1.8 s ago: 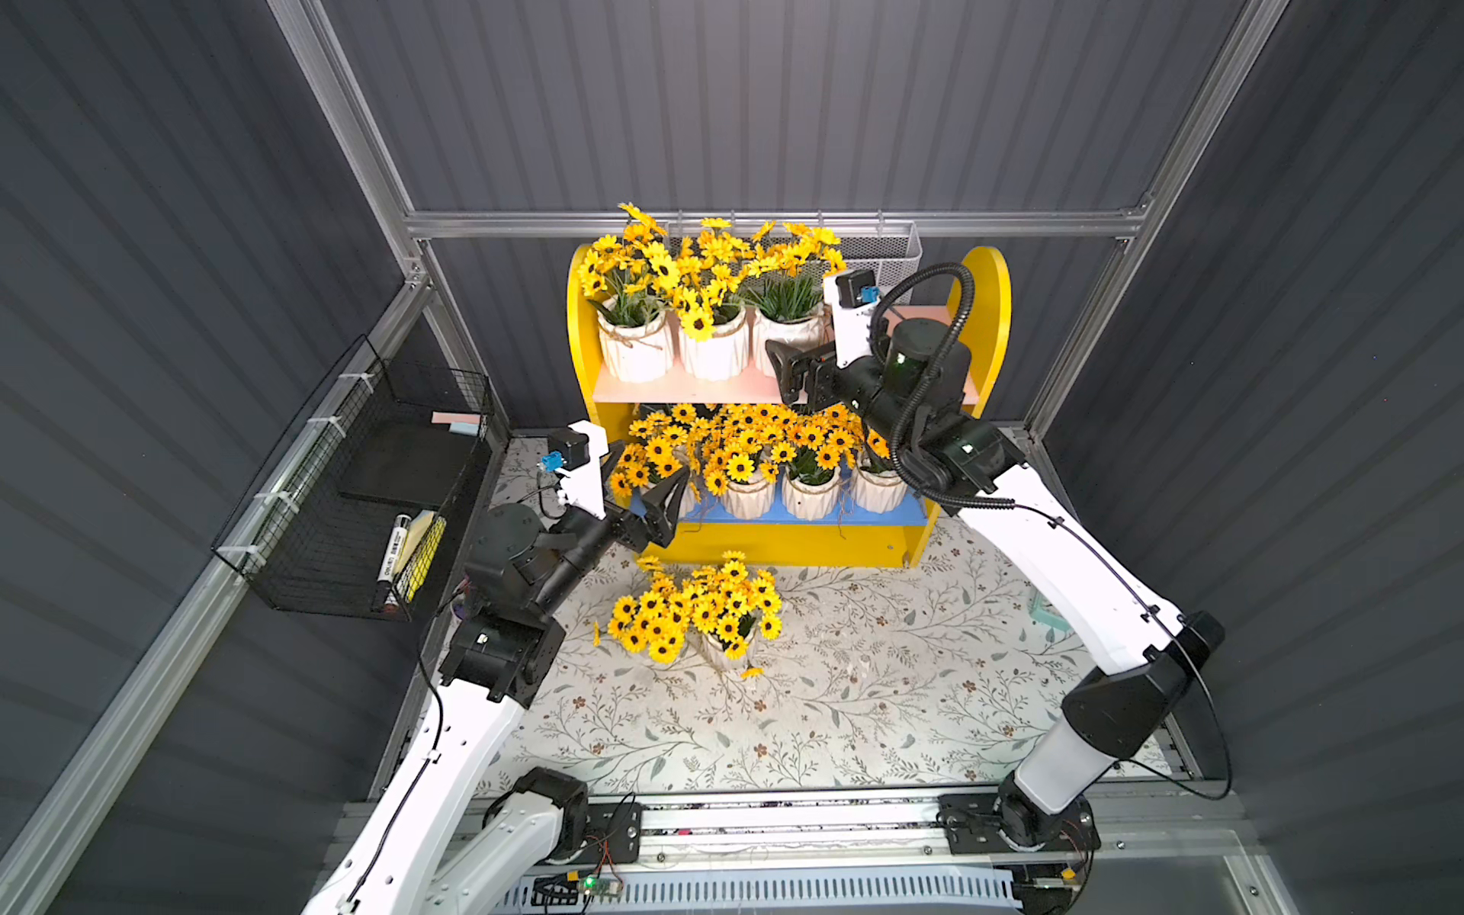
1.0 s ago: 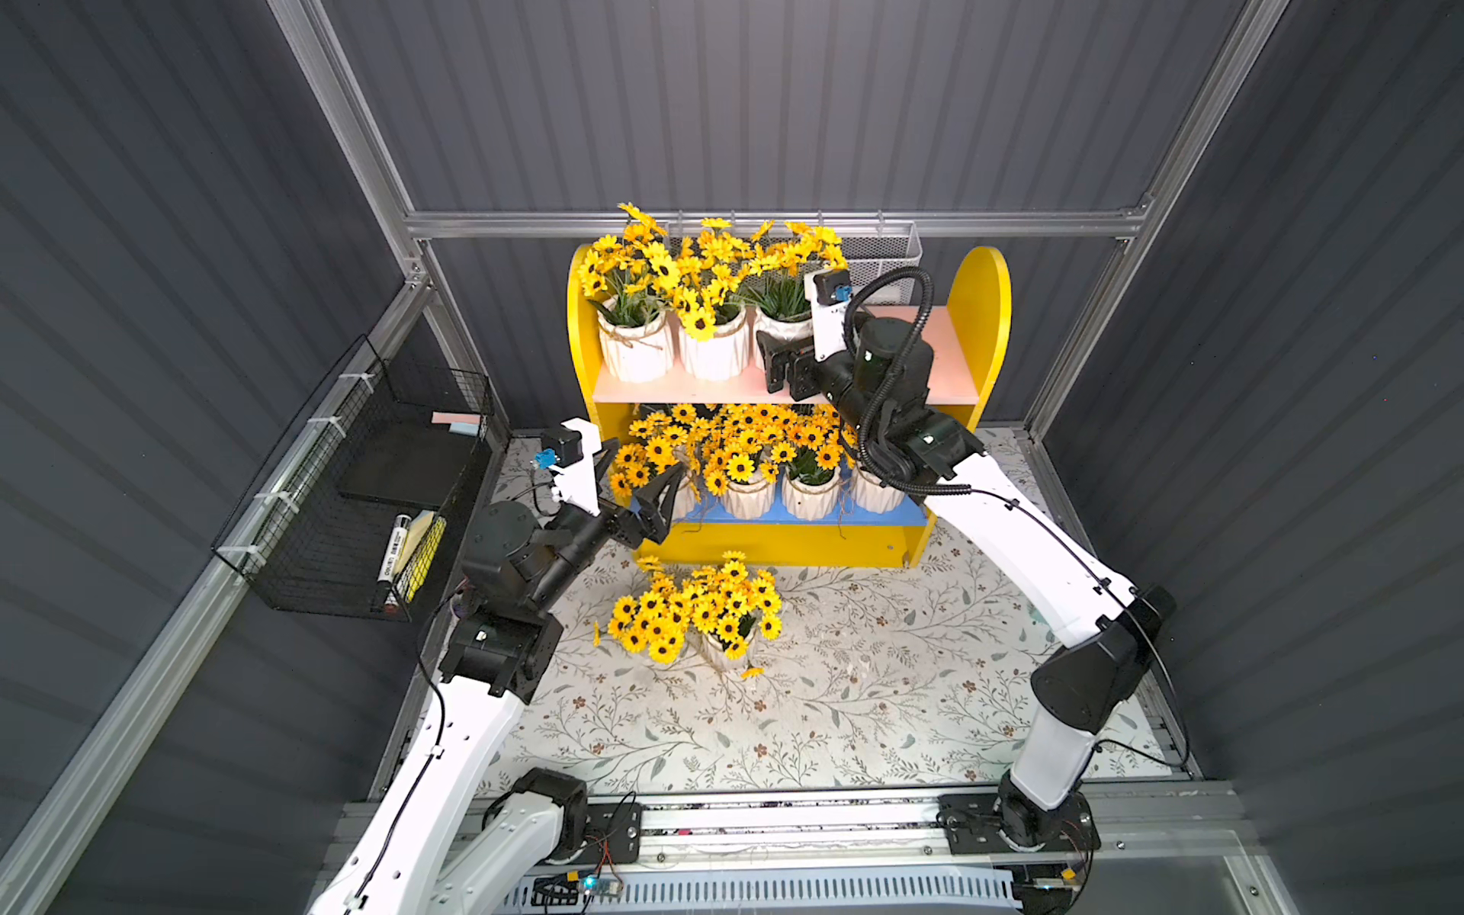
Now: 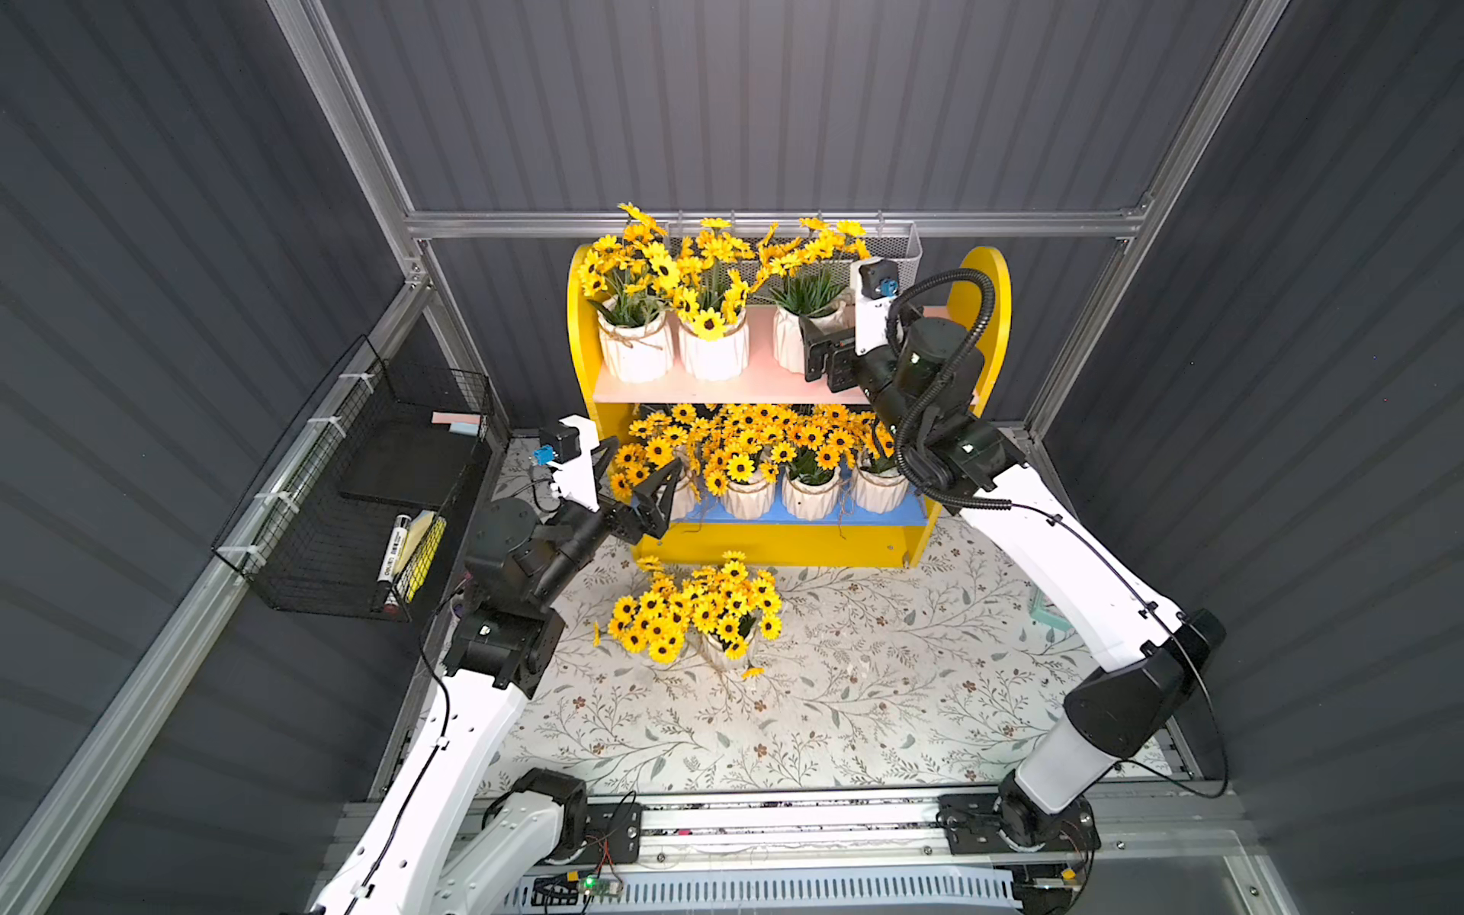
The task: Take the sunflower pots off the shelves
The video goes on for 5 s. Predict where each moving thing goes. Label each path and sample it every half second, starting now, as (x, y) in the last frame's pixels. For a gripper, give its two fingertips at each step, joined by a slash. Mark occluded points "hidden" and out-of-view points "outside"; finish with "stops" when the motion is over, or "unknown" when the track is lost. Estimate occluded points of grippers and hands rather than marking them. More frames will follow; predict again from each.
sunflowers in white pot: (808, 291) (808, 288) (809, 287) (810, 285) (810, 284) (810, 284) (812, 286) (823, 289) (842, 298) (861, 314) (865, 339)
robot's left gripper: (620, 442)/(677, 460) (620, 441)/(677, 460) (621, 441)/(678, 460) (621, 441)/(678, 460) (621, 442)/(678, 461) (621, 442)/(678, 461) (621, 442)/(678, 461) (626, 443)/(682, 463) (636, 445)/(690, 466) (651, 449)/(701, 472) (663, 451)/(710, 476)
robot's right gripper: (801, 316)/(869, 295) (781, 317)/(845, 296) (773, 312)/(837, 293) (770, 309)/(833, 292) (768, 315)/(831, 300) (768, 314)/(828, 300) (768, 317)/(827, 301) (788, 320)/(850, 304) (803, 330)/(866, 312) (819, 339)/(883, 320) (820, 368)/(886, 341)

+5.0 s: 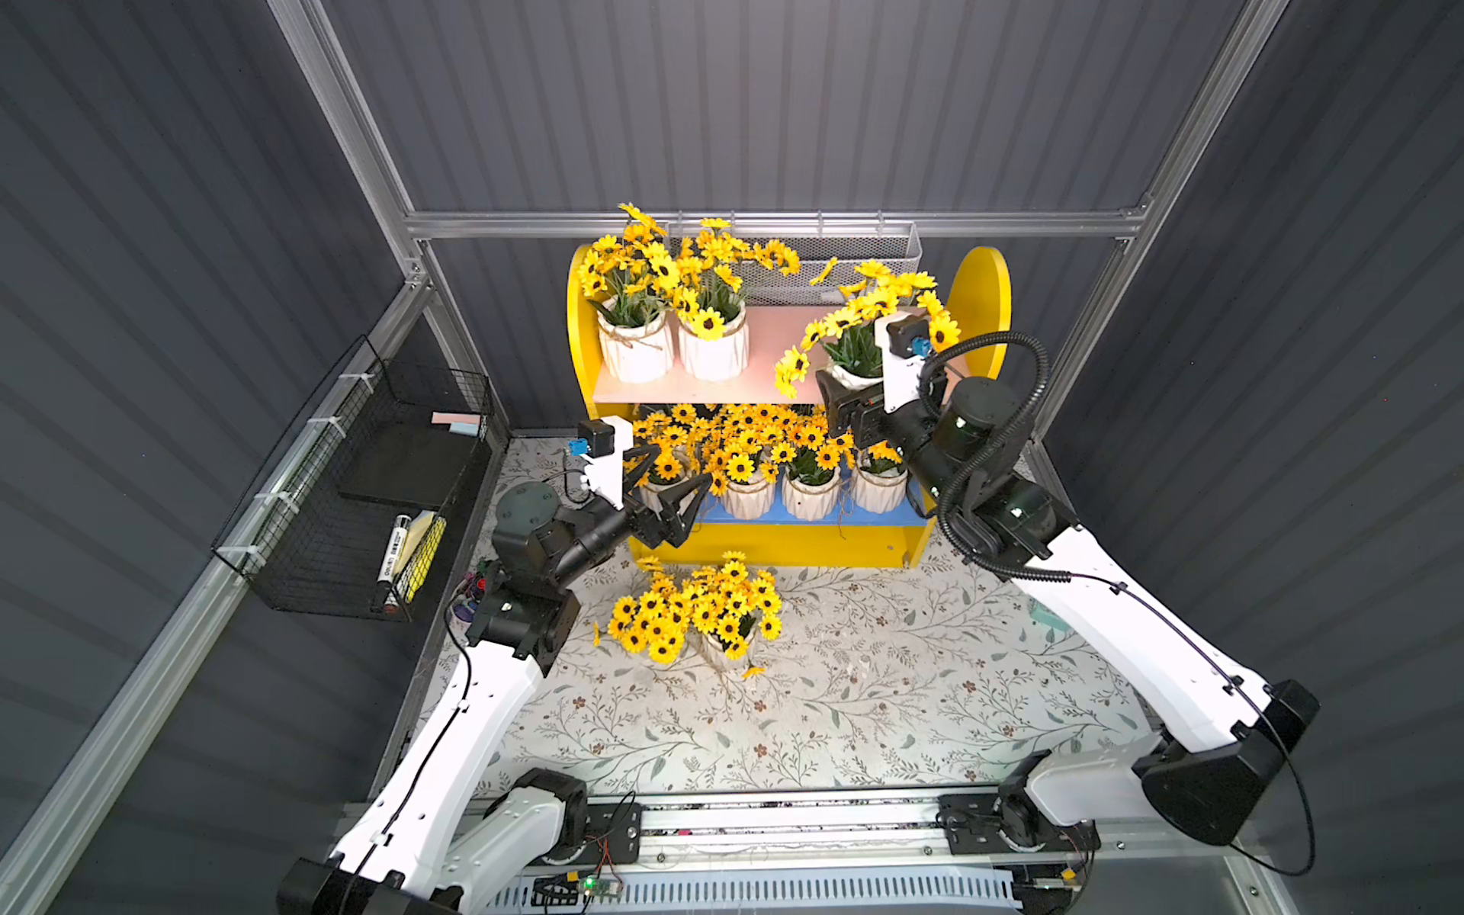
sunflowers in white pot: (865, 339) (872, 389) (858, 531) (846, 558) (835, 585) (821, 607) (804, 603) (790, 598) (788, 602) (795, 611) (798, 617)
robot's left gripper: (663, 451)/(710, 476) (675, 454)/(721, 481) (698, 465)/(742, 495) (697, 464)/(743, 492) (691, 462)/(740, 487) (685, 463)/(736, 489) stops
robot's right gripper: (820, 368)/(886, 341) (818, 420)/(884, 385) (819, 547)/(874, 511) (836, 598)/(888, 571) (810, 616)/(857, 591) (798, 630)/(843, 603) (773, 620)/(818, 596) (756, 609)/(804, 592) (757, 623)/(806, 602) (765, 630)/(814, 609) (769, 635)/(818, 611)

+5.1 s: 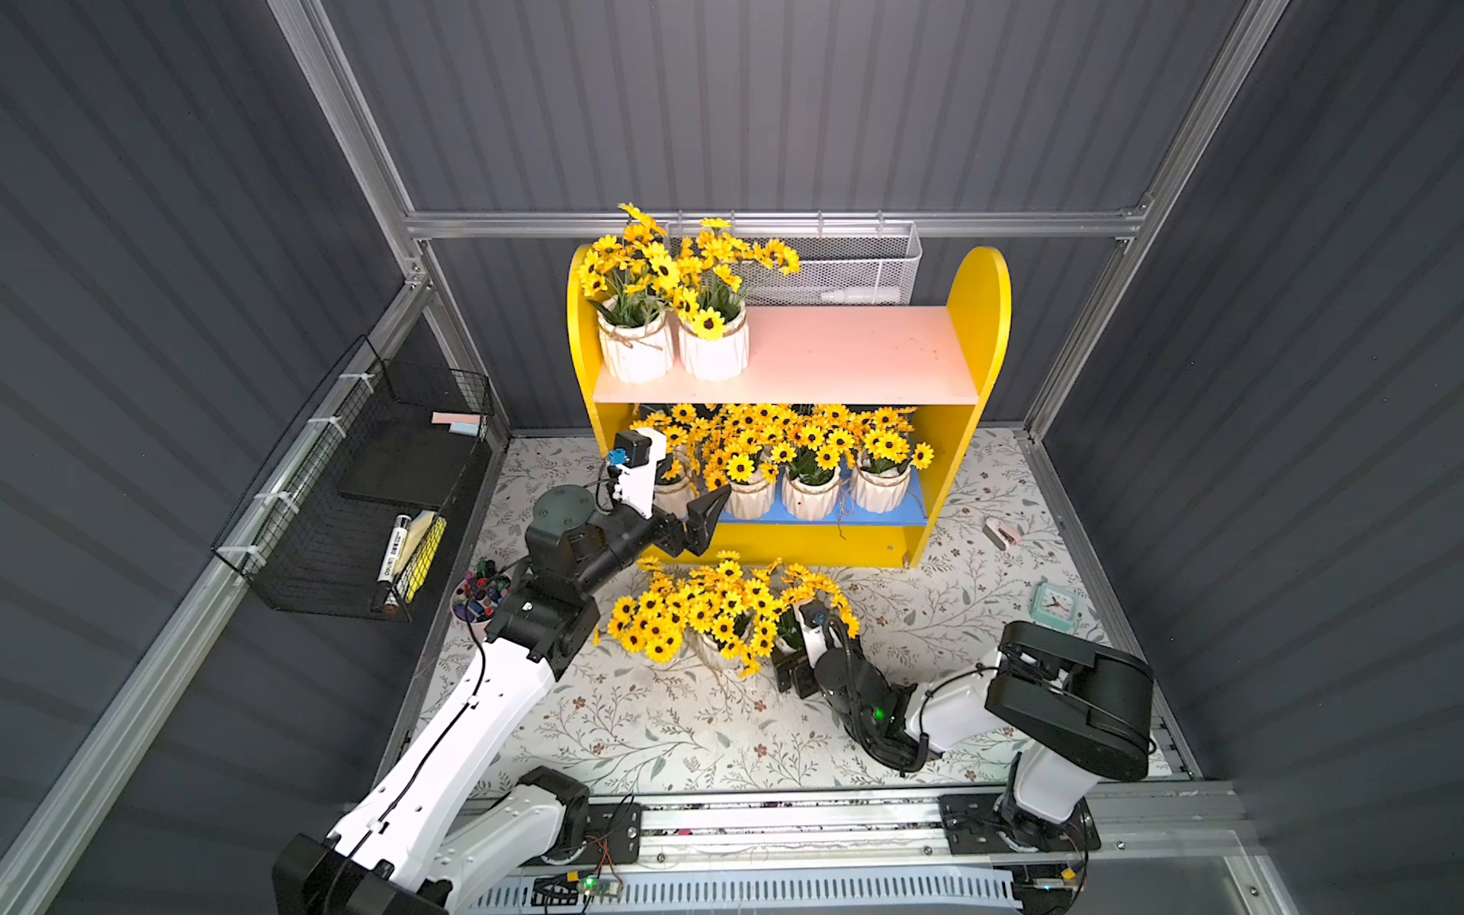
robot's right gripper: (769, 638)/(818, 614) (762, 634)/(809, 608) (768, 636)/(815, 607) (772, 624)/(820, 598) (770, 592)/(815, 567) (774, 617)/(818, 585) (796, 629)/(842, 598) (803, 671)/(846, 642) (740, 673)/(775, 652) (726, 640)/(760, 625) (721, 670)/(750, 650)

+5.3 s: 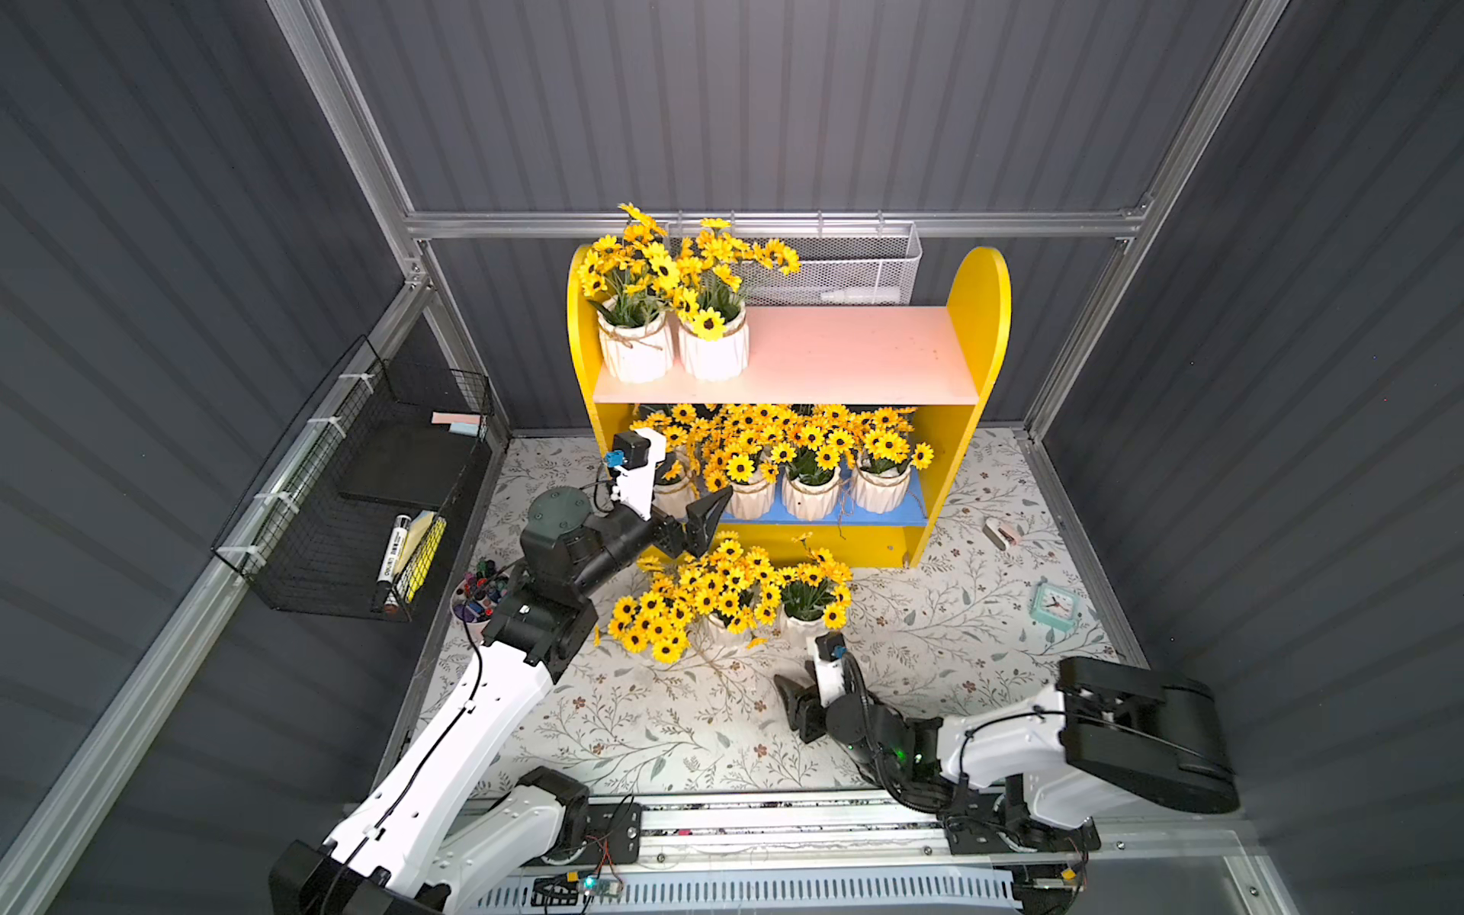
robot's left gripper: (679, 460)/(731, 489) (676, 458)/(729, 487) (672, 458)/(726, 485) (636, 457)/(698, 472) (612, 446)/(675, 463) (641, 408)/(699, 430) (690, 365)/(742, 382) (708, 362)/(757, 374) (714, 359)/(770, 371) (712, 355)/(778, 371) (698, 352)/(766, 367)
robot's right gripper: (777, 672)/(805, 659) (804, 640)/(831, 632) (786, 644)/(811, 630) (810, 599)/(855, 570) (771, 467)/(834, 430) (794, 445)/(854, 421) (841, 481)/(900, 464) (855, 499)/(914, 484) stops

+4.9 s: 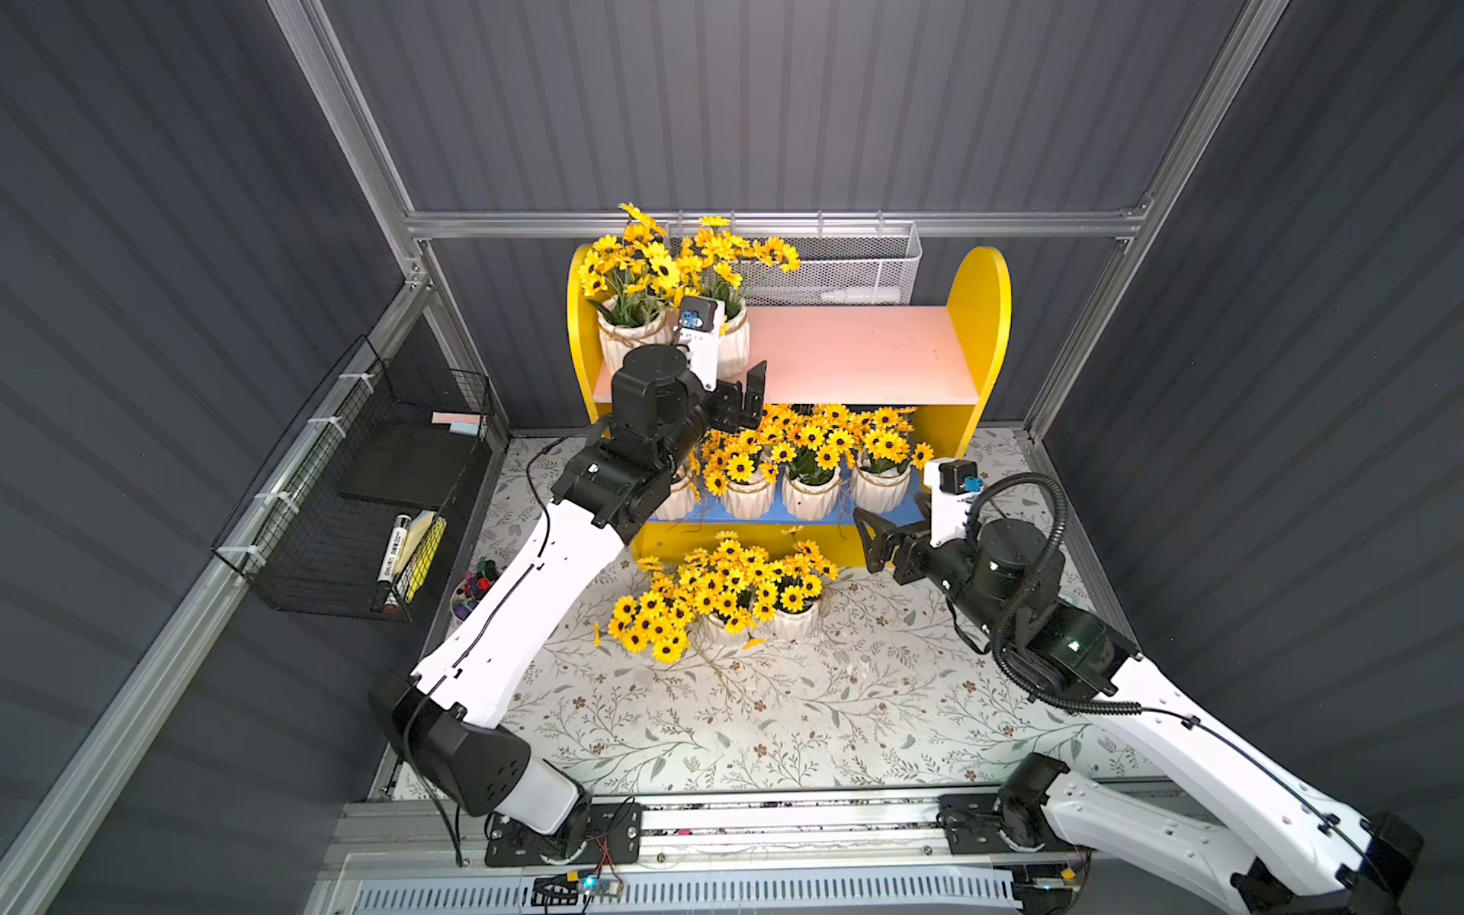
robot's left gripper: (697, 353)/(765, 367) (697, 345)/(765, 359) (702, 342)/(770, 356) (702, 336)/(770, 350) (715, 338)/(781, 356) (698, 345)/(765, 358) (703, 327)/(771, 339) (697, 314)/(765, 323) (697, 313)/(764, 319) (699, 302)/(766, 308) (701, 298)/(766, 304)

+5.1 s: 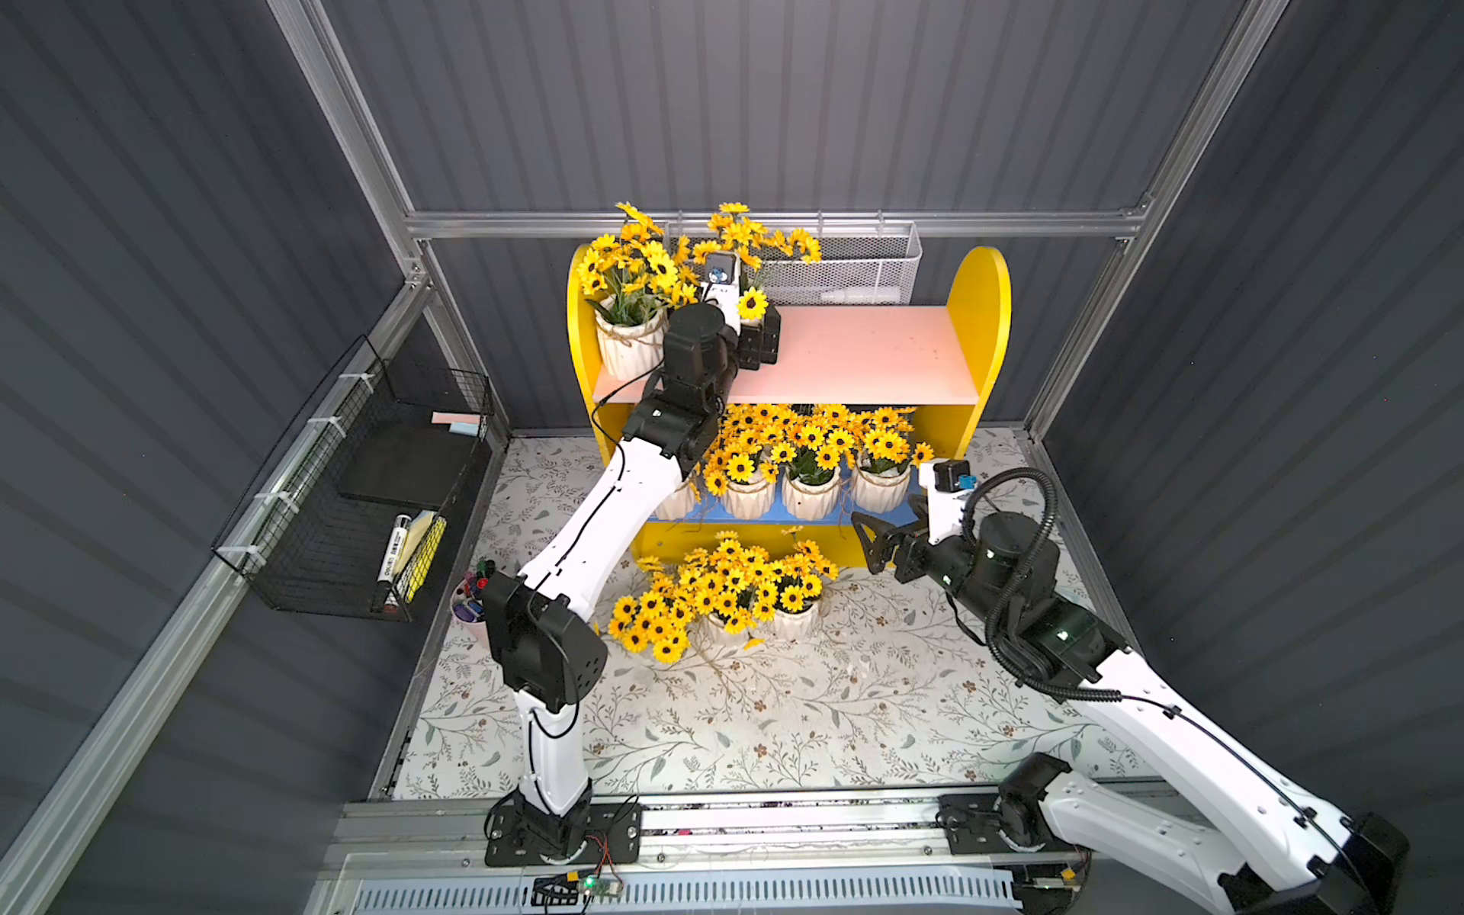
sunflowers in white pot: (739, 281) (739, 281) (752, 281) (792, 292) (813, 300) (831, 315) (852, 335) (867, 422) (883, 515) (898, 607) (899, 618)
robot's left gripper: (700, 298)/(766, 303) (701, 295)/(763, 302) (717, 294)/(777, 307) (757, 304)/(815, 325) (775, 311)/(830, 336) (784, 313)/(839, 339) (813, 336)/(870, 372) (845, 496)/(894, 545) (860, 570)/(906, 617) (868, 592)/(911, 635) (865, 598)/(908, 636)
robot's right gripper: (854, 512)/(907, 495) (857, 511)/(909, 494) (865, 507)/(919, 492) (876, 503)/(931, 492) (886, 506)/(942, 496) (892, 505)/(948, 496) (902, 511)/(960, 507) (956, 548)/(1011, 569) (994, 550)/(1035, 587) (999, 541)/(1036, 578) (1003, 535)/(1036, 571)

